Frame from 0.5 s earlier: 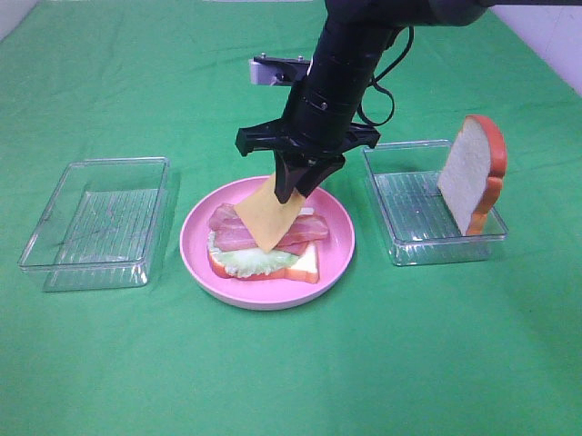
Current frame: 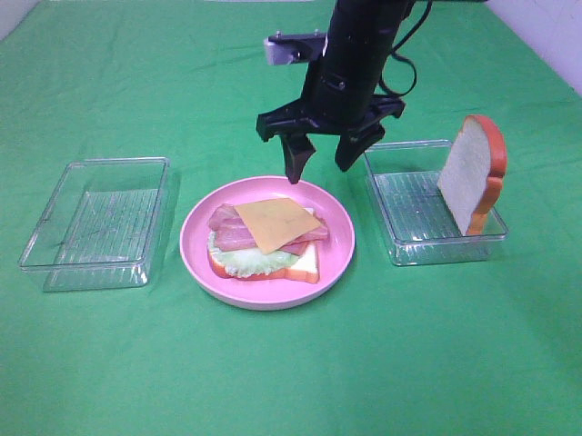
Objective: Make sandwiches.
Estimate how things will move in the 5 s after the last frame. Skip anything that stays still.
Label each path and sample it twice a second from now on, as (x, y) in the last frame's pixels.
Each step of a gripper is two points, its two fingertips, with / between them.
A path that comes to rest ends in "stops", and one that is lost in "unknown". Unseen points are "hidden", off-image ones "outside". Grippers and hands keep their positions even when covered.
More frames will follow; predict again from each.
white bread slice: (472, 174) (472, 174) (472, 174) (471, 175) (469, 171) (460, 147) (337, 137) (253, 197) (231, 213) (239, 221) (246, 228)
black robot gripper: (294, 183)/(343, 170) (359, 161)/(417, 149) (424, 139)/(491, 129) (450, 146)/(511, 137) (467, 147)/(496, 139) (468, 122)/(491, 114) (360, 107)/(385, 107) (276, 173)/(297, 180) (258, 191)/(277, 201) (324, 175)/(362, 175) (389, 159)/(447, 149)

